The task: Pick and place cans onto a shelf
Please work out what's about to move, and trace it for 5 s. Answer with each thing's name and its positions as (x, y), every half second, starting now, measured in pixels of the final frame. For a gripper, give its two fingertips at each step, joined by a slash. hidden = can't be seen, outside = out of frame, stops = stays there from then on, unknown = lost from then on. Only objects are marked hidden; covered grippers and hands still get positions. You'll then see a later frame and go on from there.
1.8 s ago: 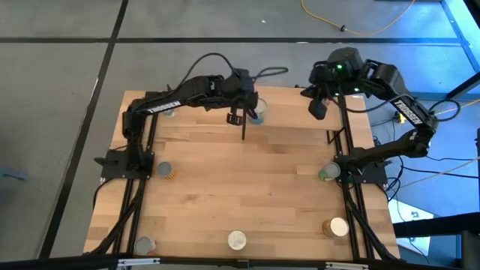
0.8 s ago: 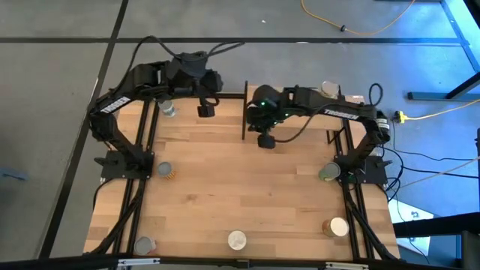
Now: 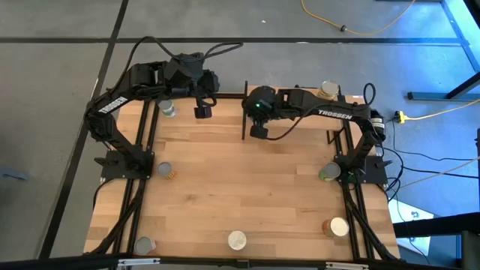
blue and yellow can: hidden hidden hidden hidden hidden hidden (270, 97) hidden (283, 92) stops
robot's left gripper: (219, 85)/(219, 85) (221, 89)/(221, 89) (221, 89)/(221, 89) (220, 90)/(220, 90) (219, 91)/(219, 91) (219, 91)/(219, 91) (219, 91)/(219, 91) (220, 93)/(220, 93) (220, 93)/(220, 93) (220, 93)/(220, 93) (213, 93)/(213, 93)
robot's right gripper: (252, 113)/(252, 113) (254, 113)/(254, 113) (248, 106)/(248, 106) (253, 101)/(253, 101) (247, 102)/(247, 102) (252, 89)/(252, 89) (263, 90)/(263, 90) (276, 90)/(276, 90) (261, 85)/(261, 85) (268, 69)/(268, 69) (276, 67)/(277, 67)

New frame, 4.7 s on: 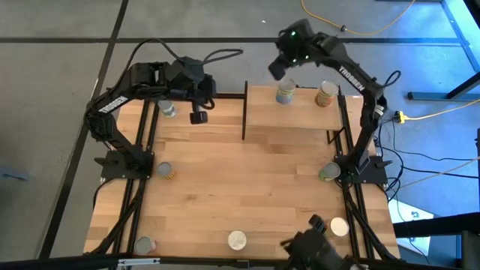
blue and yellow can: (286, 92) (287, 93) (288, 95) (288, 95) (289, 96) (296, 97) (297, 97) (298, 96) (300, 95) hidden hidden
robot's right gripper: (275, 61)/(275, 61) (279, 72)/(279, 72) (283, 80)/(283, 80) (268, 76)/(268, 76) (275, 87)/(275, 86) (287, 86)/(287, 86) (273, 93)/(273, 93) (285, 106)/(285, 106) (294, 100)/(294, 100) (299, 93)/(299, 93) (302, 97)/(302, 97)

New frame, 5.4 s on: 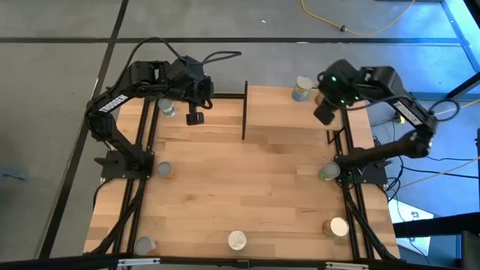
robot's left gripper: (211, 98)/(211, 98) (211, 98)/(211, 98) (211, 98)/(211, 98) (210, 95)/(210, 95) (211, 98)/(211, 98) (208, 124)/(208, 124) (205, 145)/(205, 145) (217, 158)/(217, 158) (214, 167)/(214, 167) (212, 173)/(212, 173) (212, 173)/(212, 173)
robot's right gripper: (322, 104)/(322, 104) (324, 108)/(324, 108) (328, 98)/(328, 98) (327, 95)/(327, 95) (328, 120)/(328, 120) (333, 153)/(333, 153) (349, 186)/(349, 186) (366, 203)/(366, 203) (350, 213)/(349, 209) (340, 214)/(339, 211) (339, 215)/(338, 212)

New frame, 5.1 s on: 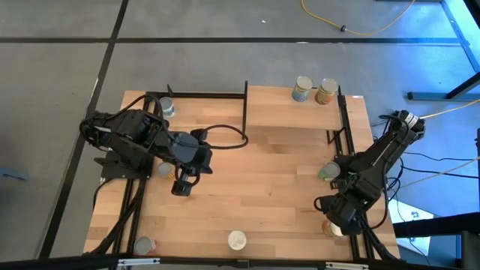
orange can: (335, 227) (335, 227) (335, 229) (336, 233) (328, 227) (326, 212) (322, 190) (309, 166) (309, 138) (321, 118) (324, 111)
robot's left gripper: (212, 173)/(212, 173) (212, 173)/(212, 173) (212, 173)/(212, 173) (212, 173)/(212, 173) (212, 173)/(212, 173) (211, 173)/(211, 173) (210, 176)/(210, 176) (202, 175)/(202, 175) stops
robot's right gripper: (338, 215)/(337, 213) (337, 218)/(336, 215) (338, 219)/(337, 216) (336, 222)/(335, 221) (326, 219)/(326, 219) (330, 206)/(330, 206) (326, 183)/(326, 183) (314, 158)/(314, 158) (317, 130)/(317, 130) (326, 109)/(326, 109) (330, 102)/(330, 102)

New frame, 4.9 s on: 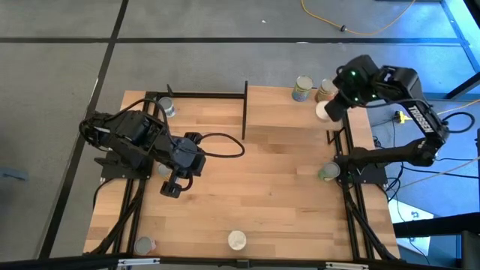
robot's left gripper: (200, 176)/(200, 176) (200, 176)/(200, 176) (200, 176)/(200, 176) (200, 176)/(200, 176) (201, 176)/(201, 176) (201, 176)/(201, 176) (201, 176)/(201, 176) (203, 171)/(203, 171) (197, 176)/(198, 179) (224, 208)/(224, 212) (232, 225)/(232, 229)
robot's right gripper: (330, 102)/(330, 102) (327, 100)/(327, 100) (322, 104)/(322, 104) (326, 106)/(326, 106) (332, 104)/(332, 104) (334, 108)/(335, 107) (335, 101)/(336, 100) (330, 107)/(330, 107) (332, 109)/(332, 108) (333, 112)/(333, 111) (332, 125)/(332, 124)

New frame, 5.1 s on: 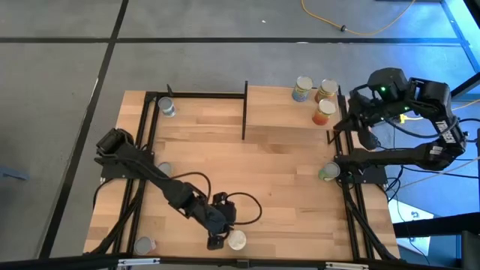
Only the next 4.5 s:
blue and yellow can: (237, 240) (237, 240) (237, 240) (237, 240) (238, 241) (244, 228) (261, 193) (271, 131) (269, 112) (262, 111)
robot's left gripper: (234, 226)/(234, 230) (236, 228)/(236, 231) (236, 228)/(237, 232) (236, 229)/(236, 232) (236, 232)/(236, 234) (245, 224)/(245, 224) (261, 178)/(261, 178) (266, 111)/(266, 111) (267, 98)/(267, 98) (261, 98)/(261, 98)
robot's right gripper: (333, 130)/(333, 129) (334, 133)/(334, 133) (334, 131)/(334, 131) (334, 134)/(334, 134) (334, 134)/(334, 134) (334, 134)/(334, 134) (338, 138)/(338, 137) (338, 138)/(338, 137) (328, 131)/(328, 131) (324, 131)/(324, 130)

